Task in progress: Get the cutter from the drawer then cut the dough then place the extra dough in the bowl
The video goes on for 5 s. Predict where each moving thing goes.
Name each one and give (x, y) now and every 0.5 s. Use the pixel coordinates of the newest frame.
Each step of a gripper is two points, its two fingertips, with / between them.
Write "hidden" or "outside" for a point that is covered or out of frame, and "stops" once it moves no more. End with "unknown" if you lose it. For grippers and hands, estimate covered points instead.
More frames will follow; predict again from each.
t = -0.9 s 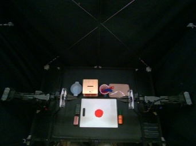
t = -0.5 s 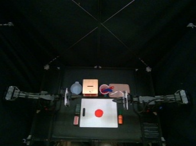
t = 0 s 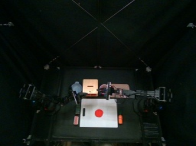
wooden drawer with red front: (90, 90) (90, 90) (90, 90) (90, 90) (90, 90) (90, 90) (90, 90) (90, 90) (90, 91) (90, 94) (90, 95)
left gripper: (88, 93)/(88, 94) (89, 95)/(89, 96) (89, 96)/(90, 98) (90, 96)/(91, 98) (91, 96)/(92, 98) (91, 96)/(91, 98) (91, 97)/(91, 98) (91, 97)/(91, 98) (91, 98)/(91, 99) (90, 100)/(91, 101) (90, 102)/(91, 103)
right gripper: (97, 90)/(97, 90) (89, 87)/(89, 88) (85, 87)/(85, 87) stops

